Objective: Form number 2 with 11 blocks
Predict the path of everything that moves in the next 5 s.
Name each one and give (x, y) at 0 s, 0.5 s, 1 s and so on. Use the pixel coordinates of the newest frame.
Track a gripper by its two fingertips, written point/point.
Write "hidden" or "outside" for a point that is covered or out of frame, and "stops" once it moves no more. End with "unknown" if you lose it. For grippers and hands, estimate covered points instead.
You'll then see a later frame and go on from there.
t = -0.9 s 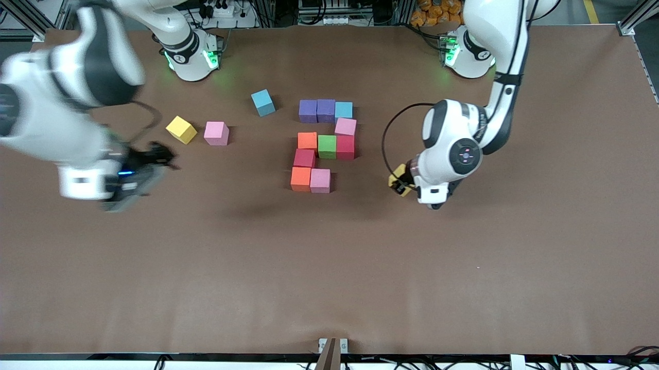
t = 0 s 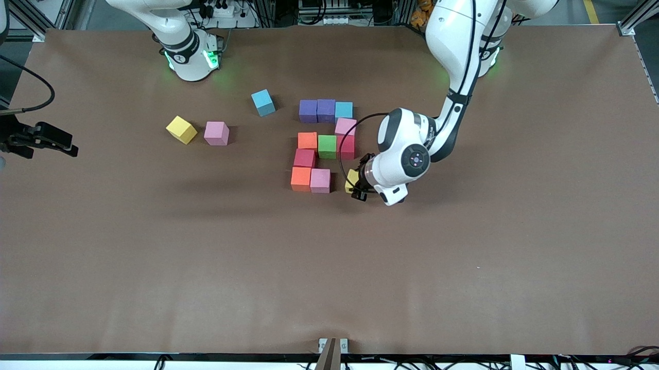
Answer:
yellow block: (354, 182) (350, 184) (346, 186) (344, 185) stops
robot's left gripper: (352, 190)/(356, 173) (345, 193)/(346, 176) (342, 196)/(342, 179) (341, 195)/(340, 178) (339, 192)/(339, 175) (339, 191)/(339, 174) (339, 191)/(339, 173) (338, 191)/(337, 173) (338, 193)/(338, 170) (335, 196)/(335, 170) (337, 193)/(340, 166)
robot's right gripper: (35, 155)/(76, 153) (40, 155)/(79, 153) (1, 151)/(45, 152) stops

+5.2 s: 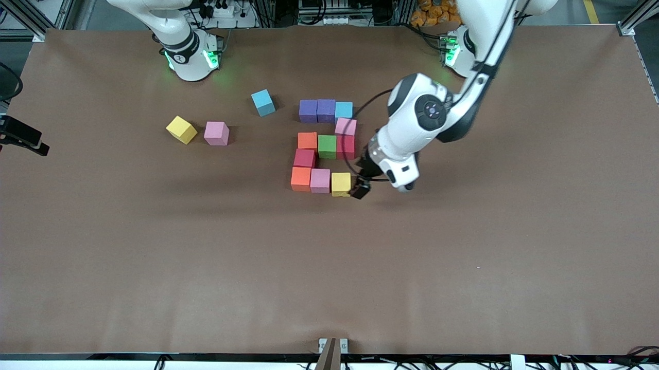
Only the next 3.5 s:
robot's left gripper: (351, 193)/(358, 167) (396, 181)/(414, 158) (458, 171)/(488, 156) (525, 150)/(563, 143) (541, 132)/(583, 129) (544, 127)/(586, 125) (548, 125)/(591, 122) (546, 132)/(589, 130)

